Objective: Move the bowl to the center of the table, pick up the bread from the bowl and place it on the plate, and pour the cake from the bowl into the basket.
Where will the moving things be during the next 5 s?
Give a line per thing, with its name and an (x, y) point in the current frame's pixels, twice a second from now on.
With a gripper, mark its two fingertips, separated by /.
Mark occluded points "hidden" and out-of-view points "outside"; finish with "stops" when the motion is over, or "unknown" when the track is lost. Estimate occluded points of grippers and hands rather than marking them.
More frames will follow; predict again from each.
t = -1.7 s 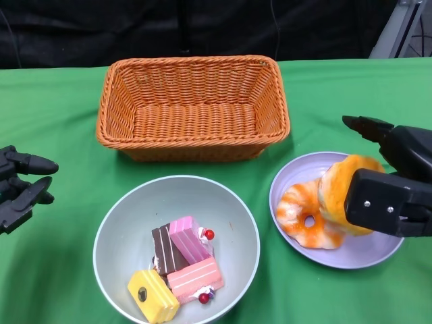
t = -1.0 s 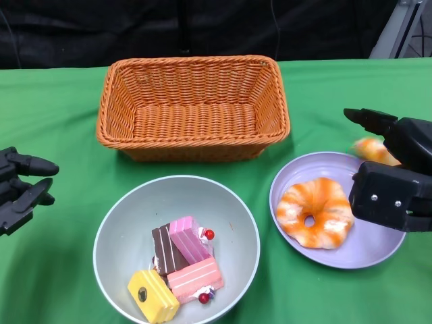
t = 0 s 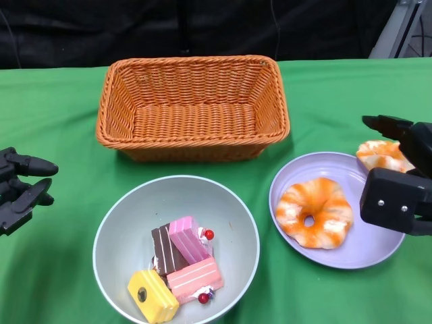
orange ring-shaped bread: (393, 163) (393, 163) (393, 163) (393, 163) (393, 163) (391, 163) (388, 163) (387, 160) (387, 151) (356, 152) (328, 167)
right gripper: (369, 184)/(363, 119) (394, 192)/(391, 129) (402, 191)/(401, 132) (399, 189)/(398, 136) (393, 186)/(391, 144) (389, 184)/(385, 149) (387, 184)/(382, 154) (388, 182)/(381, 151) (388, 176)/(381, 144) (359, 179)/(349, 147) (333, 194)/(321, 163)

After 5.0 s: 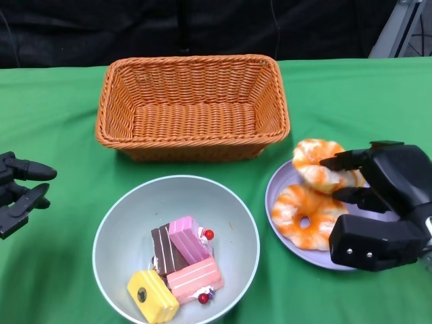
orange ring-shaped bread: (328, 167) (329, 172) (330, 174) stops
left gripper: (49, 185)/(56, 174) (48, 185)/(56, 174) (48, 185)/(55, 174) (47, 187)/(55, 176) (47, 187)/(55, 177) (48, 185)/(55, 175) (48, 184)/(55, 174) (48, 183)/(55, 173) (57, 188)/(66, 171) (72, 210)/(89, 168) (59, 260)/(97, 175)
right gripper: (333, 194)/(321, 163) (333, 200)/(320, 168) (335, 203)/(322, 163) (337, 207)/(326, 148) (337, 206)/(326, 144) (336, 205)/(327, 137) (329, 206)/(319, 143) (311, 211)/(299, 169) (310, 215)/(299, 194) (332, 217)/(323, 211) (336, 207)/(327, 201)

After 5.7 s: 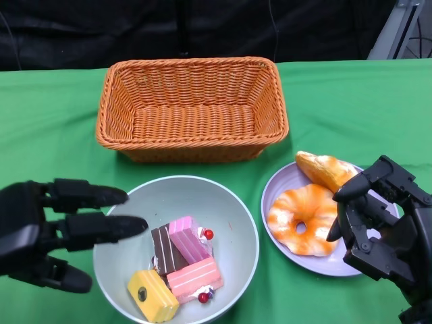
pale blue bowl: (176, 252) (176, 252) (176, 252) (176, 252) (174, 251) (175, 249) (178, 248) (178, 243) (179, 239) (180, 236) (186, 221)
yellow cake slice: (153, 296) (153, 296) (153, 296) (153, 295) (151, 292) (155, 292) (160, 293) (166, 287) (167, 280) (167, 273) (170, 258)
salmon pink cake slice: (196, 281) (196, 281) (196, 281) (195, 281) (195, 280) (197, 277) (201, 272) (202, 265) (202, 261) (202, 259) (210, 243)
magenta cake slice: (191, 240) (191, 240) (191, 240) (191, 240) (190, 239) (191, 236) (191, 232) (186, 229) (182, 228) (180, 228) (186, 212)
chocolate cake slice: (170, 250) (170, 250) (170, 250) (170, 250) (170, 249) (170, 247) (171, 245) (166, 243) (164, 242) (163, 241) (167, 227)
left gripper: (90, 284)/(146, 225) (85, 288)/(138, 261) (90, 290)/(138, 272) (105, 292)/(144, 281) (107, 288)/(144, 278) (111, 288)/(147, 278) (117, 293)/(146, 286) (125, 296)/(136, 294) (126, 295)/(138, 285) (125, 292)/(143, 271) (129, 280)/(145, 255)
right gripper: (341, 205)/(333, 198) (355, 200)/(350, 193) (356, 202)/(351, 196) (354, 207)/(350, 202) (351, 209)/(346, 203) (352, 206)/(347, 200) (352, 206)/(347, 200) (352, 206)/(347, 200) (353, 207)/(347, 201) (353, 208)/(348, 202) (341, 220)/(336, 214)

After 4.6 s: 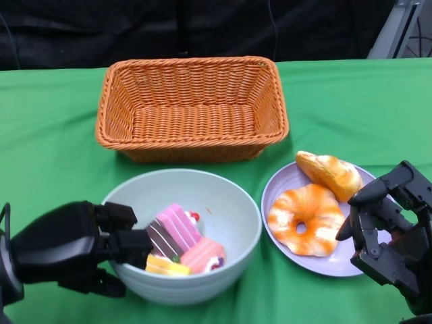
pale blue bowl: (180, 236) (188, 217) (196, 198) (208, 138) (231, 78) (239, 44) (239, 41) (237, 44) (234, 42) (228, 38) (245, 9)
yellow cake slice: (167, 271) (171, 255) (176, 238) (198, 182) (223, 105) (235, 69) (238, 67) (243, 94) (251, 122) stops
salmon pink cake slice: (202, 259) (212, 239) (221, 220) (240, 158) (257, 86) (255, 50) (243, 46) (231, 75) (223, 109) stops
magenta cake slice: (180, 227) (187, 209) (195, 190) (209, 132) (222, 76) hidden hidden hidden (214, 129) stops
chocolate cake slice: (163, 240) (168, 224) (173, 207) (191, 153) (208, 95) hidden hidden hidden (198, 122) stops
left gripper: (125, 291)/(144, 268) (130, 277)/(145, 252) (135, 263)/(146, 236) (164, 211)/(170, 178) (198, 148)/(192, 92) (223, 94)/(199, 32) (223, 59)/(191, 18) (210, 39)/(185, 29) (197, 24)/(181, 38) (194, 18)/(175, 33) (221, 13)/(186, 1)
right gripper: (353, 209)/(348, 202) (337, 222)/(333, 217) (322, 236)/(317, 231) (305, 260)/(298, 254) (302, 264)/(294, 259) stops

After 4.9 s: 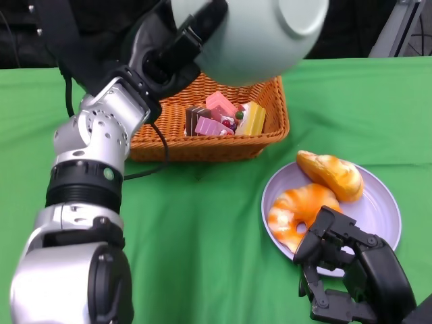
pale blue bowl: (248, 10) (230, 7) (192, 51) (156, 88) (144, 147) (146, 222) (150, 229) (154, 220) (147, 223) (141, 225) (141, 225)
left gripper: (223, 2)/(189, 0) (212, 58)/(172, 3) (159, 129)/(145, 71) (122, 175)/(123, 140) (102, 225)/(112, 205) (92, 283)/(109, 265) (98, 289)/(116, 276) (107, 282)/(127, 273) (101, 294)/(134, 281) (88, 302)/(141, 241) (84, 294)/(134, 194)
right gripper: (302, 266)/(294, 261) (299, 265)/(291, 261) (298, 265)/(290, 260) (299, 263)/(291, 258) (299, 262)/(291, 257) (298, 262)/(289, 257) (299, 260)/(290, 254) (301, 257)/(291, 252) stops

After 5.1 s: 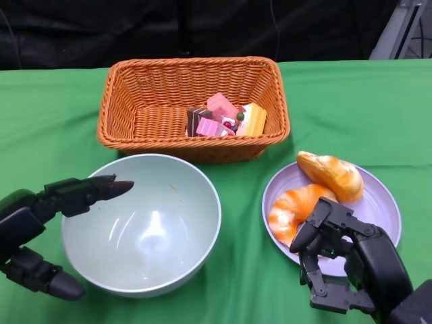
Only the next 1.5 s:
left gripper: (84, 293)/(133, 184) (122, 245)/(138, 216) (103, 240)/(117, 240) (83, 251)/(92, 271)
right gripper: (301, 255)/(290, 250) (317, 287)/(304, 283) (315, 313)/(302, 311) (316, 309)/(304, 307)

